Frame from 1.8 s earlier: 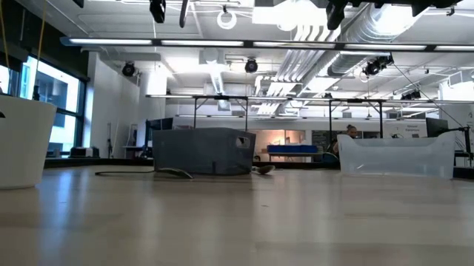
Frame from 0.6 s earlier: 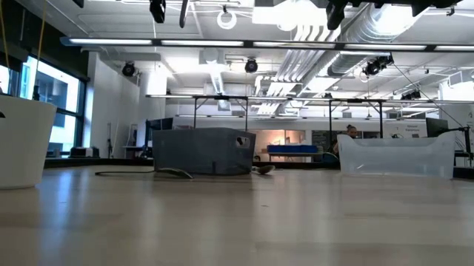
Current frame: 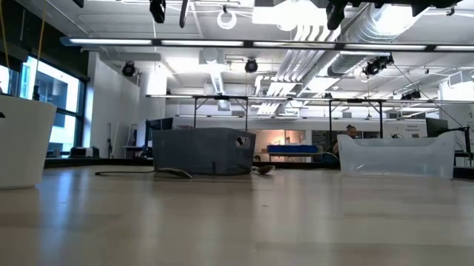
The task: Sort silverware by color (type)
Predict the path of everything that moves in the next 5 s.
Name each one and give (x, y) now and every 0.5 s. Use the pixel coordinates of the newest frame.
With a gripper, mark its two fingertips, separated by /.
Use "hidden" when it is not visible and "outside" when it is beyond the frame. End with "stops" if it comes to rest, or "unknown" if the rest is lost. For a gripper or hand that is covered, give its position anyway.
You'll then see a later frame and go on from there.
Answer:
dark metal utensil: (184, 7) (184, 7) (197, 24) (213, 86) hidden hidden hidden hidden hidden hidden hidden
robot's left gripper: outside outside (208, 12)/(208, 12) (225, 83)/(225, 83) (222, 137)/(222, 137) (215, 160)/(215, 160) (216, 160)/(215, 160) (210, 161)/(209, 161) (214, 153)/(210, 154) (221, 131)/(219, 132) (240, 28)/(242, 18)

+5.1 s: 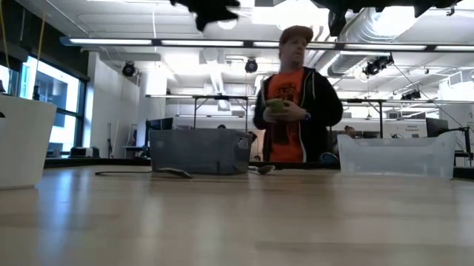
white plastic basket: (24, 142) (24, 142) (24, 142) (24, 142) (24, 142) (24, 142) (24, 142) (25, 142) (27, 142) (33, 142) (45, 143)
robot's left gripper: (234, 12)/(235, 1) outside outside outside outside outside (131, 26)/(131, 26) (12, 89)/(12, 89) (22, 126)/(22, 126) (50, 132)/(50, 132) (73, 90)/(73, 90)

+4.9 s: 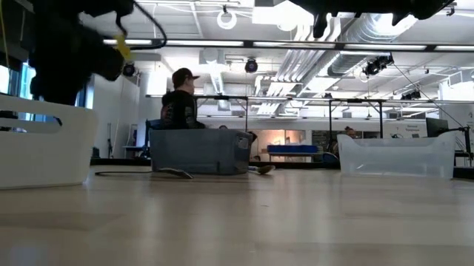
robot's left gripper: (67, 118)/(67, 118) outside outside outside outside outside outside outside outside outside outside

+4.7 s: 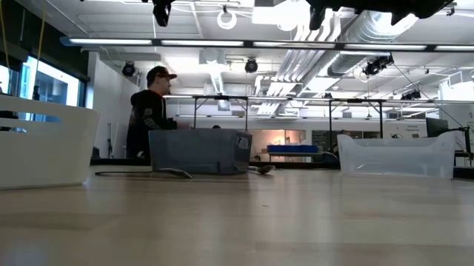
robot's right gripper: outside outside outside outside outside stops

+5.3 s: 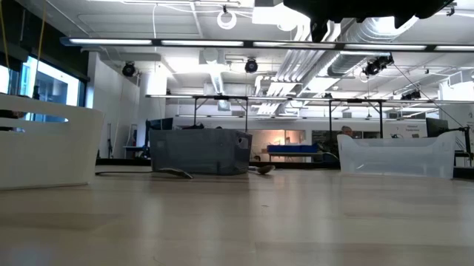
gold spoon: hidden hidden (71, 18) (186, 2) (191, 3) (196, 4) (199, 5) (196, 5) (144, 12) (63, 59) (36, 109)
robot's left gripper: outside outside outside outside outside outside outside outside outside (26, 66)/(25, 66) (0, 117)/(0, 117)
robot's right gripper: (284, 3)/(284, 3) (284, 3)/(284, 3) (284, 3)/(284, 3) outside outside outside outside outside outside outside outside

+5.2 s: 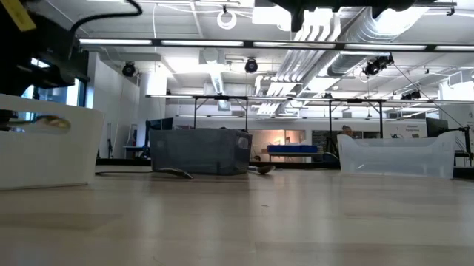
robot's left gripper: outside outside outside outside outside (4, 163)/outside (62, 73)/(29, 58) outside outside outside outside

